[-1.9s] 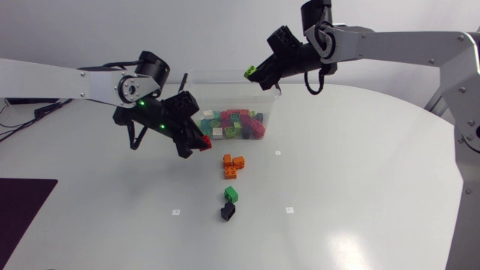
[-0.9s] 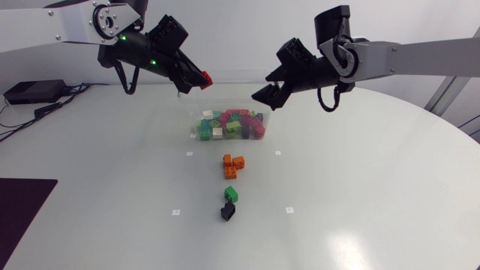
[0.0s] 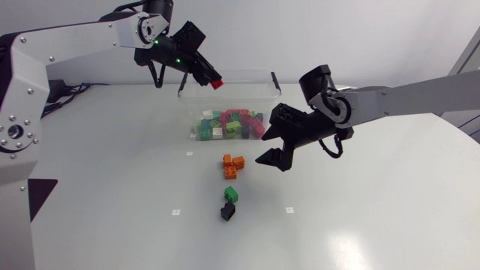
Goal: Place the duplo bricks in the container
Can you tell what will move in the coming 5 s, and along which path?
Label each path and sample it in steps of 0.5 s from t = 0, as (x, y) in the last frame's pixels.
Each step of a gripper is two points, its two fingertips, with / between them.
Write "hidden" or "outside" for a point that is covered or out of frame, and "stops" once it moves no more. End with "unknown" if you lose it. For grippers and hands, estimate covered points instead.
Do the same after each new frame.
red duplo brick: (216, 83) (213, 127) stops
orange duplo brick: (239, 162) (239, 162) (239, 162) (239, 162) (239, 164) (245, 170) (253, 168) (259, 155) (264, 138) (264, 106) (263, 73)
orange duplo brick: (230, 173) (230, 173) (230, 173) (230, 173) (230, 173) (201, 204) (179, 227) (179, 227) (179, 225) (180, 218) (181, 211)
robot's left gripper: (214, 71)/(222, 82) (207, 73)/(220, 91) (193, 87)/(202, 112) (194, 127)/(196, 154) (204, 145)/(204, 172) (215, 158)/(214, 184) (204, 160)/(202, 187) (181, 203)/(165, 238) (188, 213)/(169, 245) (186, 226)/(177, 241) (187, 213)/(181, 225)
robot's right gripper: (255, 165)/(262, 142) (249, 168)/(252, 146) (246, 172)/(246, 151) (241, 171)/(240, 152) (238, 170)/(237, 162) (245, 177)/(245, 173) (256, 173)/(256, 169) (259, 169)/(258, 164) (267, 140)/(267, 135) (270, 103)/(272, 98) (262, 77)/(265, 74)

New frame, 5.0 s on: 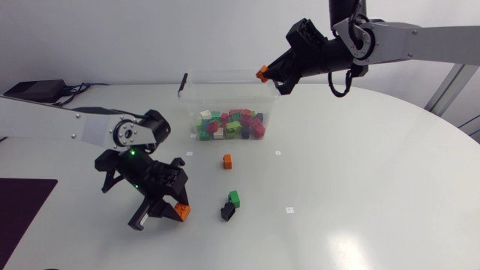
orange duplo brick: (263, 73) (246, 69) (241, 119) (241, 125) stops
orange duplo brick: (181, 211) (197, 156) (203, 99) (208, 78) (214, 86) (221, 101) (227, 117) stops
green duplo brick: (234, 199) (234, 199) (234, 199) (234, 199) (234, 199) (234, 199) (234, 199) (234, 199) (234, 199) (234, 200) (246, 186)
robot's left gripper: (187, 213)/(181, 225) (202, 157)/(200, 168) (207, 98)/(210, 107) (209, 75)/(215, 81) (213, 71)/(219, 77) (208, 70)/(224, 83) (193, 68)/(210, 90) (186, 116)/(197, 142) (183, 142)/(191, 170) (186, 153)/(192, 183) (207, 186)/(202, 222)
robot's right gripper: (262, 77)/(265, 74) (245, 72)/(248, 69) (238, 85)/(249, 73) (247, 86)/(264, 68) (257, 132)/(270, 109) (249, 184)/(251, 155) (246, 200)/(245, 174) (243, 206)/(239, 183) (238, 212)/(234, 192) (238, 207)/(236, 198) (254, 197)/(252, 187)

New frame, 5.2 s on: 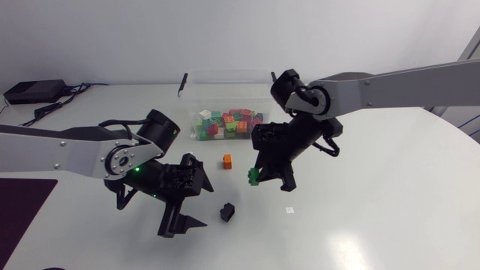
green duplo brick: (253, 176) (264, 150) (268, 111) (267, 80) (259, 74) (253, 98) (250, 114) (251, 116) (251, 116) (251, 116) hidden
black duplo brick: (227, 212) (227, 212) (227, 213) (225, 210) (215, 186) (215, 131) (216, 90) (221, 70) (216, 118) (218, 121) (218, 121)
robot's left gripper: (213, 195)/(205, 231) (230, 195)/(216, 227) (236, 207)/(221, 233) (231, 216)/(225, 226) (218, 190)/(213, 201) (218, 138)/(217, 149) (217, 67)/(221, 75) (220, 65)/(225, 71) (214, 63)/(228, 77) (200, 56)/(218, 74) (191, 86)/(204, 110)
robot's right gripper: (258, 184)/(257, 174) (267, 159)/(267, 149) (270, 122)/(272, 113) (267, 81)/(270, 73) (256, 77)/(262, 71) (246, 83)/(253, 77) (245, 88)/(260, 75) (247, 114)/(261, 96) (244, 142)/(252, 121) (241, 154)/(245, 133) (237, 164)/(239, 144)

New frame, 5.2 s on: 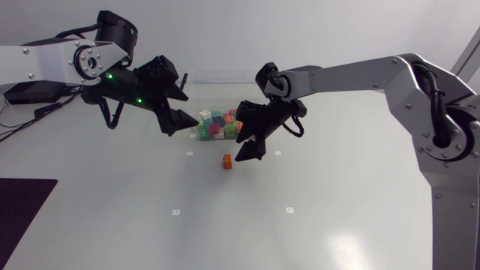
orange duplo brick: (227, 161) (227, 161) (227, 161) (227, 161) (227, 165) (228, 165) (233, 133) (243, 94) (248, 73) (245, 79) (248, 98)
robot's left gripper: (188, 103)/(198, 129) (162, 103)/(176, 129) (136, 104)/(160, 126) (121, 110)/(150, 130) (115, 111)/(146, 131) (107, 113)/(140, 133) (97, 121)/(132, 141) (89, 126)/(126, 146) (82, 137)/(120, 156) (72, 141)/(114, 158) (62, 146)/(107, 163)
robot's right gripper: (236, 164)/(237, 145) (230, 170)/(231, 151) (227, 170)/(227, 153) (231, 169)/(230, 155) (229, 180)/(229, 165) (231, 177)/(231, 169) (232, 146)/(233, 137) (239, 104)/(244, 95) (245, 74)/(252, 66) (241, 92)/(247, 86) (238, 79)/(249, 69)

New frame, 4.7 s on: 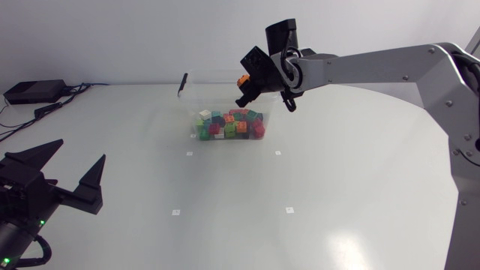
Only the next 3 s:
orange duplo brick: (244, 82) (251, 110) (259, 125) stops
robot's left gripper: (67, 142)/(111, 160) (57, 151)/(105, 168) (57, 154)/(104, 171) (61, 159)/(106, 175) (63, 161)/(107, 174) (57, 164)/(101, 172) (58, 165)/(100, 170)
robot's right gripper: (241, 91)/(247, 84) (234, 82)/(251, 67) (260, 42)/(291, 22) (322, 51)/(364, 33) (368, 72)/(420, 55) (396, 105)/(456, 90) (391, 138)/(445, 130)

